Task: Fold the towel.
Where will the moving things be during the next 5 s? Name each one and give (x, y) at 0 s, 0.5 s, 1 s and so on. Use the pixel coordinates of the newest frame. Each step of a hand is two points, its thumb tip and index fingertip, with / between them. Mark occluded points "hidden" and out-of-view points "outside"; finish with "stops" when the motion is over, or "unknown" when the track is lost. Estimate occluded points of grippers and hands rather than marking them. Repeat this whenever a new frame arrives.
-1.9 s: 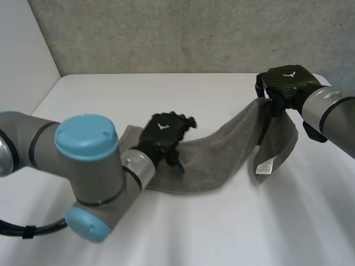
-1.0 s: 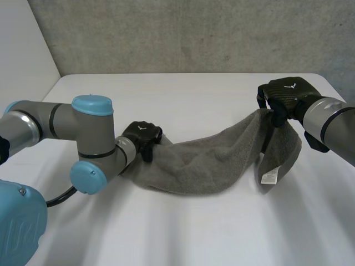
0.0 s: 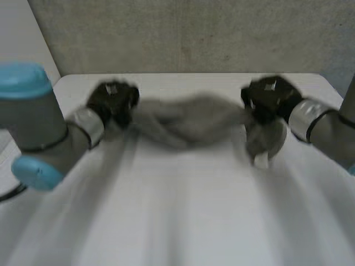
grey towel: (197, 123) (187, 152) (180, 170) (178, 171) (175, 173) (174, 174) (174, 174) (175, 174) (175, 174) (176, 174) (188, 168)
left hand: (123, 126)/(133, 107) (110, 158)/(128, 119) (103, 189)/(122, 145) (101, 209)/(116, 176) (97, 213)/(111, 185) (94, 215)/(109, 191) (94, 215)/(109, 191) (94, 214)/(109, 190) (94, 213)/(108, 190) (93, 212)/(108, 189) (91, 212)/(108, 176)
right hand: (262, 122)/(247, 108) (270, 152)/(245, 117) (265, 166)/(237, 125) (248, 159)/(229, 131) (248, 156)/(234, 137) (247, 156)/(235, 139) (246, 160)/(231, 137) (246, 159)/(232, 139) (247, 153)/(233, 136) (248, 146)/(235, 133) (274, 125)/(262, 110)

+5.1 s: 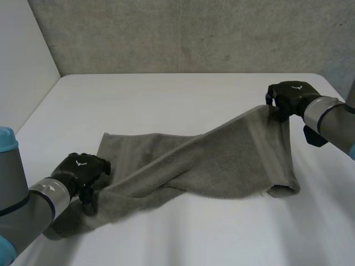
grey towel: (191, 166) (197, 162) (189, 108) (187, 95) (188, 113) (186, 133) (191, 153) (196, 153) (196, 151) (194, 152) (192, 152)
left hand: (90, 212)/(108, 173) (84, 198)/(99, 172) (57, 98)/(69, 67) (61, 57)/(71, 33) (66, 81)/(77, 63) (58, 123)/(73, 103) (76, 151)/(93, 129) (99, 139)/(111, 120) (106, 129)/(117, 104) (106, 136)/(118, 91) (109, 152)/(123, 99)
right hand: (280, 120)/(269, 104) (298, 113)/(287, 96) (336, 54)/(325, 33) (329, 36)/(317, 15) (321, 63)/(306, 42) (331, 101)/(313, 79) (319, 133)/(303, 116) (301, 132)/(291, 116) (292, 132)/(284, 108) (294, 153)/(282, 114) (302, 175)/(284, 139)

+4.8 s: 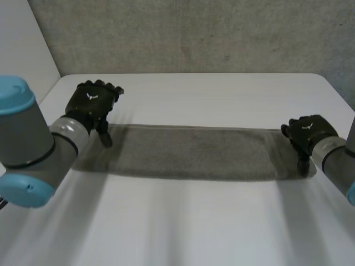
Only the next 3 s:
grey towel: (194, 152) (191, 151) (197, 155) (206, 159) (211, 161) (207, 161) (202, 160)
left hand: (108, 145)/(121, 92) (111, 162)/(126, 109) (112, 166)/(127, 111) (112, 166)/(127, 110) (114, 167)/(129, 111) (118, 166)/(133, 110) (118, 164)/(133, 107)
right hand: (303, 175)/(284, 132) (299, 176)/(284, 149) (263, 173)/(246, 146) (219, 171)/(198, 139) (226, 179)/(205, 144) (266, 174)/(249, 143) (250, 146)/(236, 120)

